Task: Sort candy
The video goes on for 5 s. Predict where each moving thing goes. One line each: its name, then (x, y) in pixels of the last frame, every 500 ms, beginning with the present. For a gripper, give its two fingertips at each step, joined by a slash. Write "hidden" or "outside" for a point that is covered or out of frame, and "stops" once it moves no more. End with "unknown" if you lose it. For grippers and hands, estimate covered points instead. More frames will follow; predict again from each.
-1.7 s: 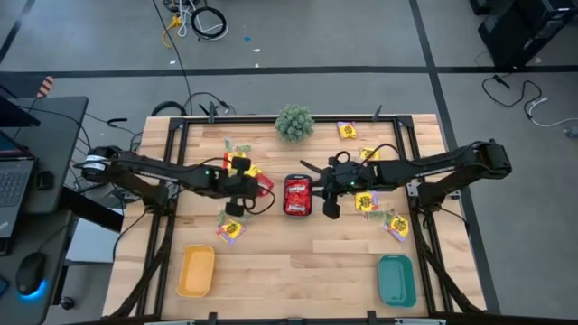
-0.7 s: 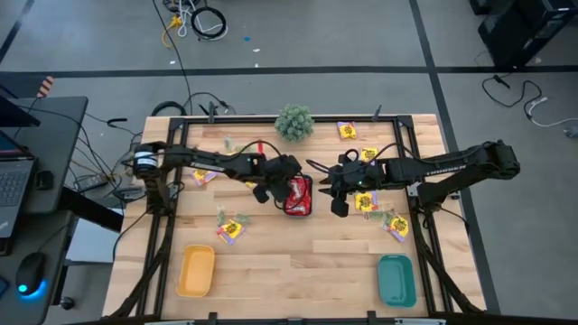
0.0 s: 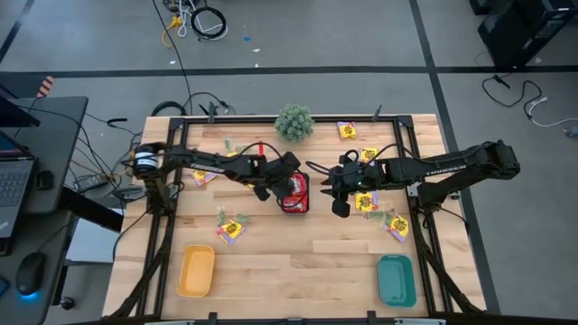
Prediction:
teal tray: (396, 281) (396, 281) (396, 281) (396, 281) (395, 279) (384, 267) (367, 251) (348, 235) (340, 227) stops
robot's left gripper: (290, 174)/(286, 178) (291, 179)/(290, 182) (282, 185)/(282, 185) (275, 179)/(275, 179) (274, 177)/(274, 177) (274, 168)/(274, 168) (270, 167)/(270, 167) stops
robot's right gripper: (321, 192)/(322, 186) (322, 196)/(323, 191) (356, 237)/(356, 237) (387, 266)/(387, 266) (391, 263)/(391, 263) (369, 252)/(369, 252) (347, 237)/(347, 237) (333, 221)/(333, 221) (327, 204)/(328, 200) (335, 207)/(335, 203) (333, 208)/(333, 204)

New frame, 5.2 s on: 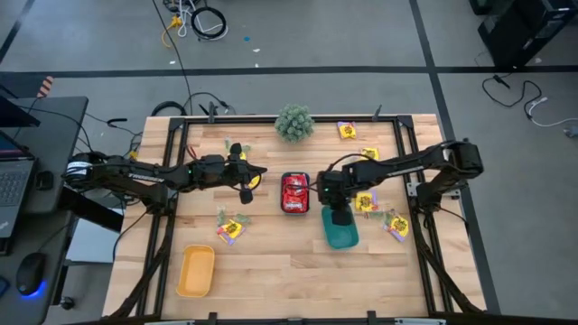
teal tray: (340, 226) (333, 212) (329, 199) (328, 195) stops
robot's right gripper: (331, 209)/(331, 205) (327, 193)/(327, 192) (324, 178)/(324, 178) (322, 177)/(322, 173) (329, 166)/(331, 155) (356, 175)/(359, 165) (357, 178)/(360, 171) (356, 173)/(356, 172) (333, 173)/(333, 172) (322, 186)/(322, 186) (319, 187)/(320, 182)

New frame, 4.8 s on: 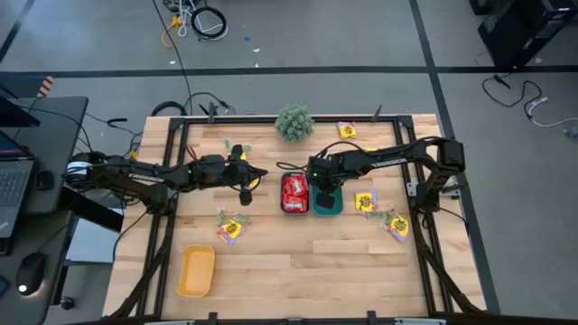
robot's right gripper: (321, 188)/(321, 186) (322, 184)/(325, 173) (349, 165)/(351, 154) (348, 164)/(349, 153) (350, 162)/(350, 158) (349, 157)/(349, 157) (328, 192)/(328, 192) (324, 199)/(324, 199) (323, 193)/(324, 190) (341, 210)/(343, 198) (371, 224)/(372, 212)

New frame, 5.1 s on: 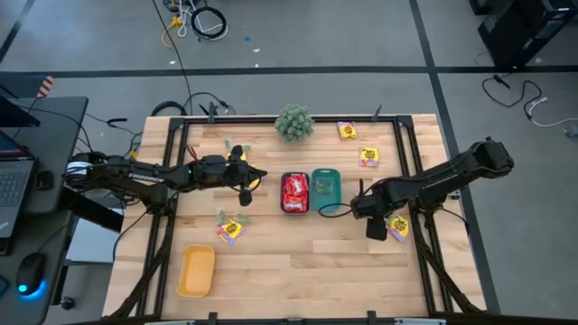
robot's right gripper: (372, 224)/(373, 213) (372, 219)/(373, 215) (348, 212)/(348, 211) (325, 195)/(325, 195) (322, 200)/(322, 199) (321, 201)/(322, 195) (336, 189)/(336, 188) (367, 209)/(367, 209) (385, 231)/(386, 223) (386, 228)/(387, 221) (377, 226)/(377, 226)

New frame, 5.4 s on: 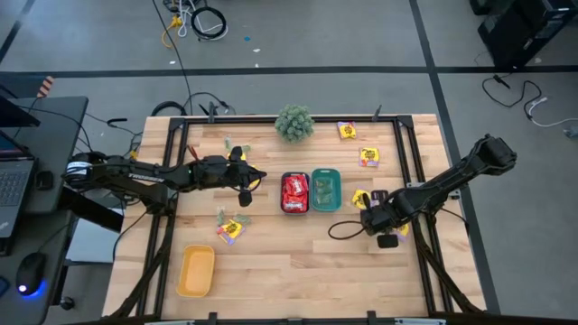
robot's left gripper: (266, 174)/(266, 174) (266, 174)/(266, 174) (266, 174)/(266, 174) (266, 174)/(266, 174) (265, 175)/(265, 175) (262, 173)/(262, 173) (253, 160)/(253, 160) (242, 152)/(242, 152) (238, 154)/(240, 157) (242, 146)/(246, 154) (244, 145)/(248, 152)
robot's right gripper: (375, 226)/(374, 221) (373, 230)/(371, 221) (361, 226)/(361, 226) (321, 205)/(321, 205) (321, 200)/(321, 200) (320, 201)/(321, 199) (316, 199)/(317, 192) (313, 192)/(313, 192) stops

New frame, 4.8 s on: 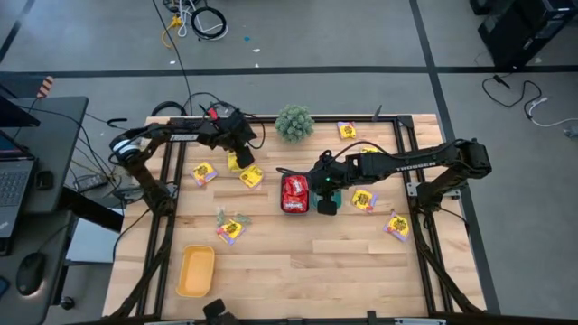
robot's left gripper: (245, 144)/(249, 152) (243, 144)/(246, 150) (248, 139)/(249, 139) (269, 154)/(269, 154) (291, 171)/(291, 171) (317, 185)/(317, 185) (325, 191)/(325, 191) (328, 197)/(328, 197) (327, 198)/(327, 203) (326, 187)/(326, 188) (328, 178)/(328, 178)
robot's right gripper: (311, 190)/(311, 189) (311, 190)/(311, 189) (316, 188)/(316, 187) (340, 179)/(341, 178) (347, 176)/(347, 176) (351, 165)/(351, 165) (354, 159)/(354, 158) stops

